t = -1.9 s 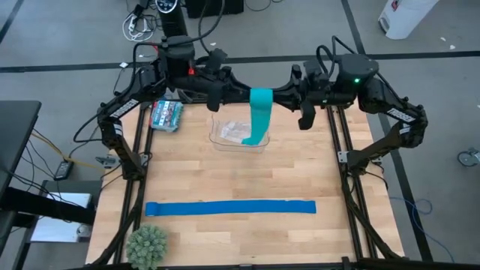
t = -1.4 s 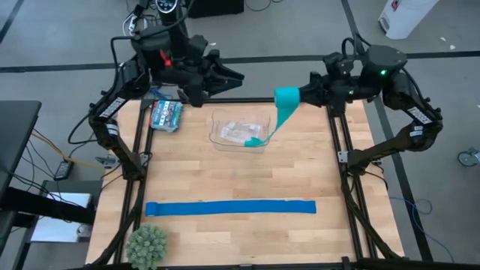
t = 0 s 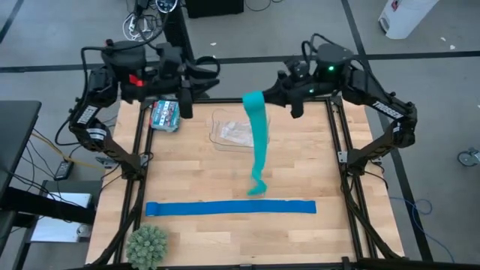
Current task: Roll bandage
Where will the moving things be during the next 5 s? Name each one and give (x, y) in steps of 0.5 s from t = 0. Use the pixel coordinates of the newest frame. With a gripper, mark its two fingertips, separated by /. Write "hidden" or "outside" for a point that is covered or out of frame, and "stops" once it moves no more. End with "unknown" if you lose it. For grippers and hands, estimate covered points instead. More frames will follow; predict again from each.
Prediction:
teal bandage: (258, 135) (255, 137) (253, 137) (251, 135) (253, 133) (251, 134) (251, 131) (252, 127) stops
robot's left gripper: (218, 75)/(220, 82) (232, 87)/(233, 94) (234, 103)/(236, 109) (237, 103)/(238, 110) (241, 101)/(243, 108) (243, 99)/(245, 104) (244, 100)/(244, 101) (243, 90)/(243, 91) (244, 91)/(244, 91) (243, 90)/(244, 90) (243, 84)/(243, 84)
robot's right gripper: (255, 100)/(255, 100) (246, 112)/(246, 112) (254, 112)/(254, 112) (252, 108)/(252, 108) (252, 106)/(252, 106) (252, 108)/(252, 108) (253, 108)/(252, 107) (265, 115)/(262, 112) (263, 116)/(263, 110) (255, 119)/(255, 113) (256, 144)/(256, 144)

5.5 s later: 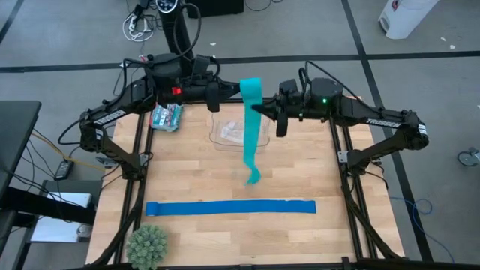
robot's left gripper: (244, 86)/(244, 86) (246, 91)/(246, 92) (246, 104)/(246, 104) (245, 105)/(246, 105) (245, 104)/(245, 104) (244, 98)/(245, 99) (236, 88)/(236, 96) (240, 104)/(241, 111) (249, 112)/(250, 114) (249, 123)/(249, 123) (248, 119)/(248, 119)
robot's right gripper: (251, 107)/(251, 107) (260, 133)/(259, 129) (270, 106)/(270, 98) (261, 105)/(261, 96) (255, 108)/(256, 99) (255, 103)/(255, 103) (264, 96)/(264, 96) (261, 93)/(261, 93) (257, 92)/(257, 92) (264, 84)/(264, 84) (266, 85)/(266, 85)

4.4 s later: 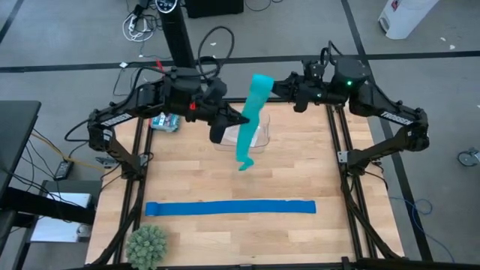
teal bandage: (253, 117) (253, 119) (253, 119) (252, 123) (252, 133) (249, 136) (245, 135) (241, 134) (239, 128) (239, 119) (239, 121)
robot's left gripper: (248, 120)/(249, 120) (247, 123)/(247, 123) (247, 109)/(247, 109) (249, 112)/(250, 113) (240, 103)/(241, 112) (239, 99)/(240, 109) (244, 100)/(245, 109) (246, 107)/(247, 107) (241, 95)/(241, 95) (240, 91)/(241, 91) (240, 89)/(241, 90)
robot's right gripper: (264, 86)/(264, 86) (267, 82)/(267, 82) (265, 98)/(265, 98) (259, 115)/(259, 115) (263, 112)/(263, 112) (253, 113)/(253, 113) (250, 109)/(250, 109) (250, 111)/(250, 110) (268, 105)/(266, 102) (258, 118)/(257, 115) (241, 127)/(242, 123)

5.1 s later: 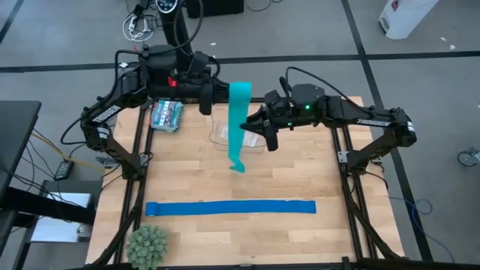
teal bandage: (239, 122) (238, 123) (238, 128) (238, 139) (241, 138) (243, 138) (246, 140) (252, 142) (254, 142) (249, 141) (243, 137)
robot's left gripper: (240, 90)/(240, 90) (241, 95)/(242, 95) (239, 109)/(240, 110) (240, 119)/(241, 120) (244, 117)/(245, 118) (246, 117)/(247, 118) (247, 112)/(247, 114) (240, 99)/(239, 104) (242, 106)/(242, 113) (246, 110)/(247, 118) (246, 111)/(246, 112)
robot's right gripper: (240, 127)/(241, 123) (247, 124)/(247, 124) (251, 118)/(251, 117) (255, 117)/(256, 108) (253, 121)/(254, 108) (248, 118)/(249, 108) (254, 121)/(254, 121) (259, 126)/(259, 126) (259, 123)/(259, 123) (252, 120)/(252, 120) (249, 118)/(249, 118)

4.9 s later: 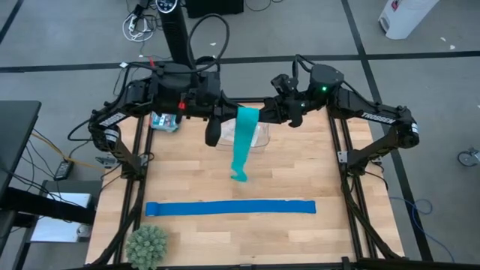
teal bandage: (244, 140) (239, 129) (241, 124) (247, 132) (268, 139) (263, 144) (252, 142) (251, 142) (252, 142) (258, 140) (259, 127)
robot's left gripper: (246, 111)/(247, 113) (239, 97)/(239, 98) (240, 97)/(240, 98) (249, 111)/(249, 111) (272, 123)/(272, 123) (262, 125)/(262, 125) (251, 121)/(251, 121) (251, 122)/(251, 122) (251, 122)/(251, 122) (242, 96)/(239, 98) (235, 106)/(234, 111)
robot's right gripper: (249, 119)/(249, 119) (258, 115)/(257, 114) (251, 122)/(250, 119) (254, 127)/(254, 124) (295, 121)/(295, 120) (283, 122)/(283, 120) (264, 124)/(264, 116) (256, 124)/(257, 115) (252, 119)/(252, 118) (261, 117)/(261, 117) (261, 99)/(261, 99)

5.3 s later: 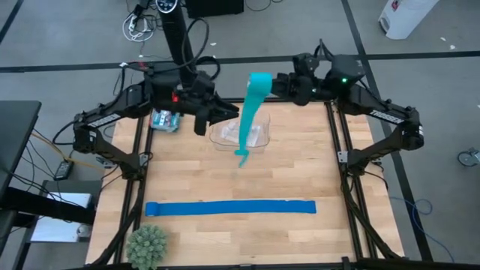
teal bandage: (253, 110) (249, 112) (248, 117) (249, 117) (249, 122) (252, 127) (265, 133) (263, 137) (251, 139) stops
robot's left gripper: (239, 110)/(239, 115) (247, 117)/(247, 119) (243, 137)/(243, 137) (244, 138)/(244, 138) (244, 124)/(244, 124) (247, 121)/(248, 126) (243, 126)/(242, 132) (243, 114)/(243, 121) (243, 111)/(244, 118) (243, 113)/(243, 114) (243, 111)/(243, 112)
robot's right gripper: (257, 84)/(257, 84) (251, 91)/(251, 90) (254, 76)/(254, 76) (259, 70)/(259, 70) (255, 101)/(255, 101) (255, 109)/(255, 109) (265, 111)/(265, 111) (262, 119)/(262, 119) (251, 120)/(251, 120) (250, 119)/(249, 119) (267, 106)/(266, 106)

